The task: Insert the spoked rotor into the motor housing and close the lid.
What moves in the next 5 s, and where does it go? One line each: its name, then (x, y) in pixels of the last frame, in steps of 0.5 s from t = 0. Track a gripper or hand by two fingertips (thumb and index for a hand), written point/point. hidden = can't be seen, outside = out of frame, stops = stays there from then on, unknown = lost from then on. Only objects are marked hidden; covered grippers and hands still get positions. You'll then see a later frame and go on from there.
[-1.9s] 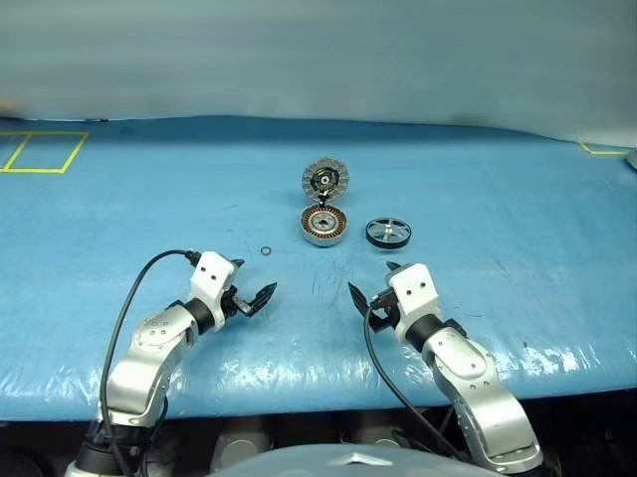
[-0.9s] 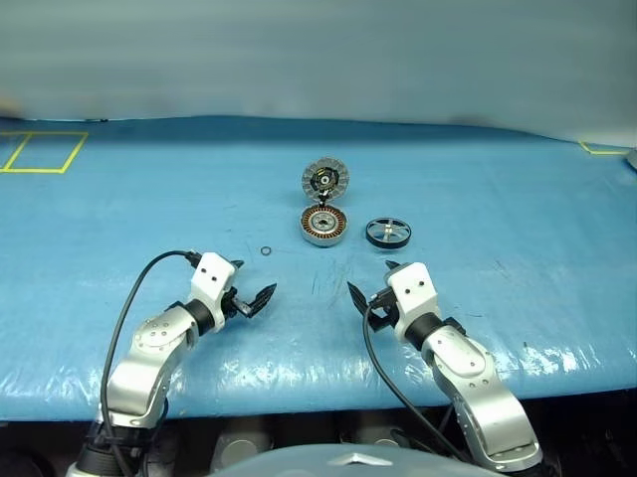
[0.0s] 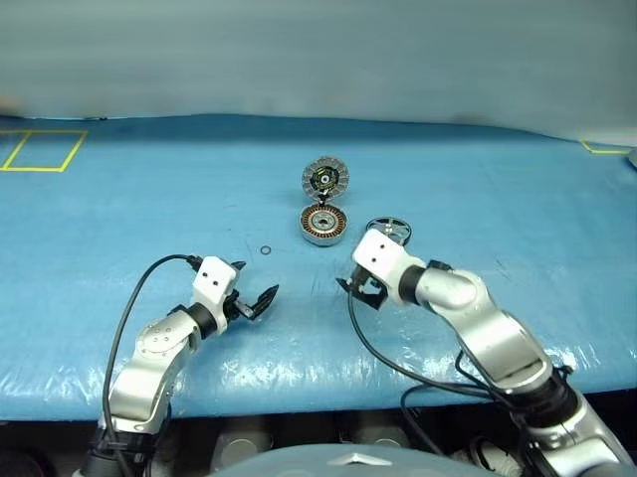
motor housing with copper coils: (323, 225) (325, 223) (323, 224) (312, 253) (305, 274) (306, 275) (308, 276) stops
round motor lid with circuit board: (325, 178) (327, 176) (326, 176) (316, 203) (311, 224) (313, 225) (316, 227) stops
small dark ring washer: (266, 250) (268, 249) (266, 249) (264, 252) (263, 253) (265, 252) (267, 250) (267, 250) (269, 251) (278, 255) (305, 266)
left gripper: (247, 262)/(279, 284) (245, 264)/(278, 286) (242, 265)/(276, 285) (234, 267)/(268, 285) (228, 266)/(263, 284) (223, 258)/(258, 274) (218, 249)/(254, 263) (252, 233)/(277, 250) (266, 235)/(280, 248) (276, 245)/(284, 255) (302, 255)/(308, 266)
right gripper: (335, 278)/(368, 254) (312, 250)/(338, 224) (309, 254)/(333, 223) (300, 275)/(320, 250) (292, 289)/(312, 269) (294, 284)/(318, 261) (296, 278)/(323, 252) (330, 303)/(361, 282) (333, 305)/(365, 283) (327, 312)/(357, 288) (323, 314)/(353, 289)

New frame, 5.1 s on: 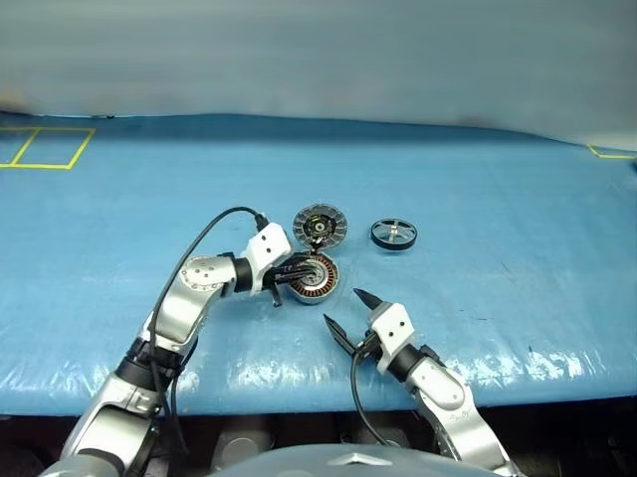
left gripper: (311, 257)/(317, 269) (314, 264)/(318, 275) (308, 253)/(330, 280) (284, 270)/(286, 273) (282, 278)/(284, 281) (281, 287)/(283, 290) stops
right gripper: (323, 314)/(353, 288) (324, 312)/(354, 288) (324, 309)/(354, 284) (340, 276)/(349, 269) (328, 276)/(335, 270) (316, 276)/(322, 271) (307, 275)/(311, 271) (305, 275)/(309, 271) (304, 275)/(308, 271) (310, 274)/(314, 270) (384, 245)/(394, 235)

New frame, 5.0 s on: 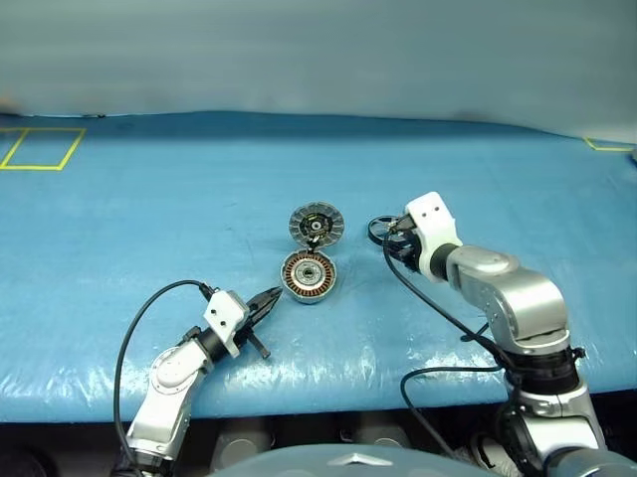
spoked rotor with black rim: (391, 233) (392, 233) (397, 238) (391, 245) (378, 255) (320, 273) (317, 267) (310, 272) stops
right gripper: (384, 245)/(394, 235) (385, 236)/(399, 225) (390, 244)/(400, 235) (386, 250)/(393, 242) (376, 260)/(382, 252) (317, 277)/(322, 269) (315, 271)/(320, 263) (309, 281)/(321, 257) (336, 284)/(352, 267) (352, 282)/(370, 269) (354, 280)/(373, 268)
hand on the right: outside outside outside outside outside outside outside outside outside (333, 262)/(296, 259) (315, 277)/(278, 252)

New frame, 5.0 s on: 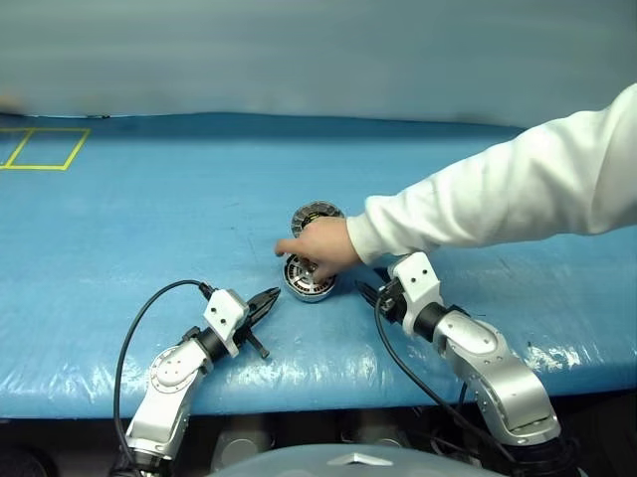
motor housing with copper coils: (310, 275) (311, 273) (312, 269) (309, 266) stops
round motor lid with circuit board: (317, 225) (318, 223) (321, 219) (317, 215) (313, 211) stops
spoked rotor with black rim: (310, 272) (311, 269) (312, 265) (310, 260) (308, 255) (307, 253) (307, 222) (398, 219) (417, 226) (384, 239) (377, 241)
hand on the left: outside outside outside outside (336, 273)/(277, 260) (337, 267)/(276, 256) (339, 260)/(275, 255) (324, 254)/(290, 259) (317, 246)/(291, 253) (318, 245)/(292, 251) (385, 255)/(361, 267)
hand on the right: (315, 277)/(278, 252) (316, 278)/(297, 258) (317, 274)/(302, 256) (316, 268)/(301, 253) (317, 268)/(301, 249) (313, 265)/(297, 245) (312, 223)/(299, 209) (402, 210)/(389, 200) (422, 215)/(405, 206) (389, 240)/(381, 226) outside

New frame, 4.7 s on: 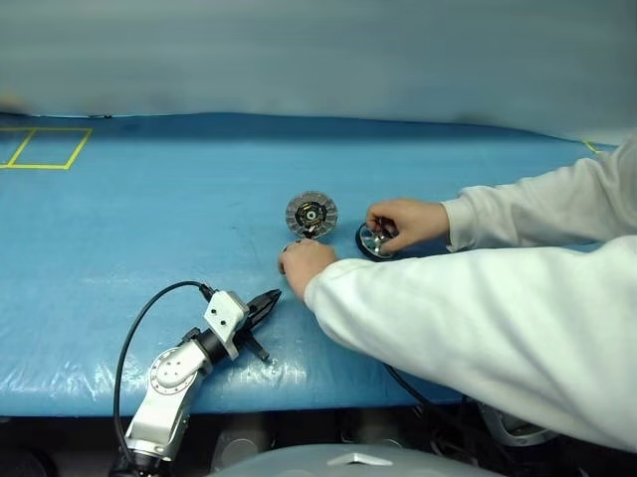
spoked rotor with black rim: (377, 241) (377, 241) (377, 241) (376, 241) (376, 241) (377, 242) (378, 243) (381, 243) (381, 243) (380, 246) (360, 250)
right gripper: (352, 288)/(369, 275) (352, 289)/(369, 275) (352, 289)/(369, 275) (350, 287)/(369, 271) (361, 255)/(384, 239) (369, 245)/(389, 229) (369, 254)/(387, 235) (373, 250)/(386, 238) (376, 247)/(383, 240) (376, 250)/(383, 242) (358, 254)/(363, 246)
hand on the left: (317, 246)/(292, 251) (430, 261)/(408, 277) (543, 275)/(524, 303) (633, 286)/(617, 324) outside outside outside outside outside outside outside

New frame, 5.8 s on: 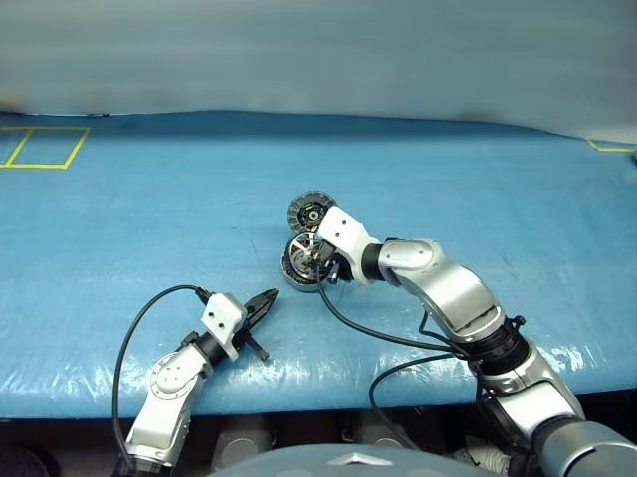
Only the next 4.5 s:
left gripper: (276, 288)/(278, 291) (276, 288)/(278, 291) (276, 288)/(278, 291) (276, 288)/(278, 291) (276, 287)/(278, 290) (276, 286)/(278, 289) (276, 286)/(278, 289) (276, 286)/(278, 289) (253, 270)/(257, 272) (235, 213)/(239, 215)
right gripper: (309, 262)/(314, 254) (312, 262)/(317, 254) (316, 264)/(320, 256) (310, 277)/(322, 254) (312, 273)/(320, 260) (312, 268)/(316, 263) (306, 262)/(310, 258) (302, 259)/(306, 255) (300, 260)/(303, 256) (316, 288)/(318, 284)

